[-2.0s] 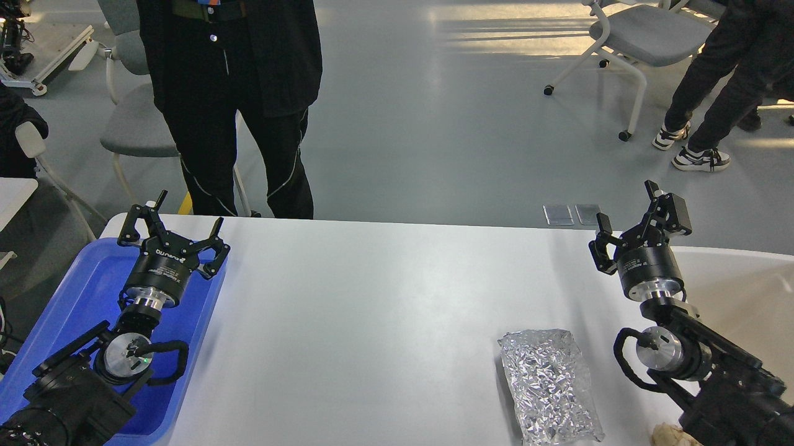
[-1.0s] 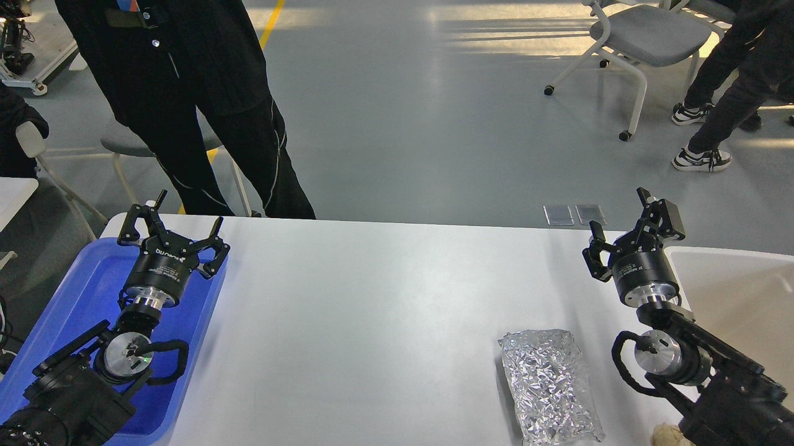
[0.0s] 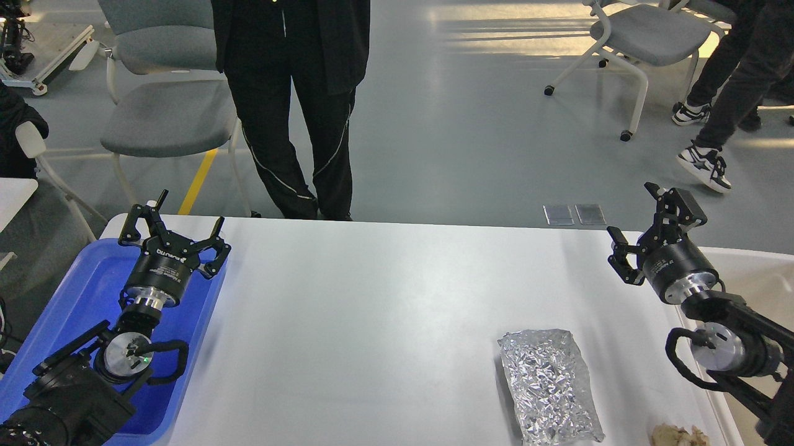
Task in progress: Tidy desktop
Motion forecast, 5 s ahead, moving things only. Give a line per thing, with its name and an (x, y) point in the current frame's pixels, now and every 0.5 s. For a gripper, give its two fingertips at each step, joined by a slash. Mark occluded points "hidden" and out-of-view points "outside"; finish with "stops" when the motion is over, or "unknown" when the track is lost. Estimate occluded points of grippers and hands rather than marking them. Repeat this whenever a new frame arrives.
silver foil bag: (548, 387) (548, 387) (548, 387) (548, 387) (548, 387) (548, 387) (549, 387) (563, 391) (585, 366) (627, 304) (658, 256)
robot's right gripper: (658, 183)/(621, 222) (617, 156)/(605, 200) (554, 218)/(572, 248) (549, 327)/(585, 326) (566, 369)/(604, 364) (560, 373)/(594, 369) (562, 369)/(562, 369) (568, 362)/(568, 362) (589, 329)/(589, 329) (637, 258)/(637, 258) (661, 215)/(661, 215)

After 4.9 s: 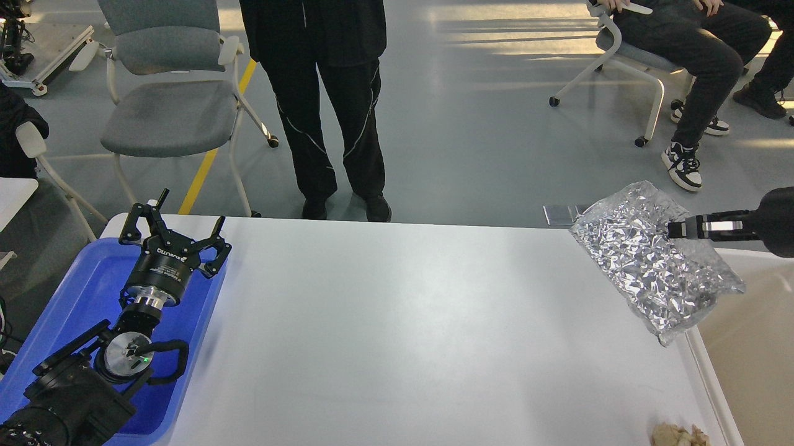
silver foil bag: (655, 260) (674, 240) (732, 224) (771, 236) (793, 271) (793, 326) (786, 345) (783, 352) hidden hidden hidden
robot's right gripper: (659, 218)/(659, 218) (681, 200)/(681, 200) (757, 190)/(757, 190) outside outside outside outside outside outside outside/(790, 350) (708, 236)/(680, 276)

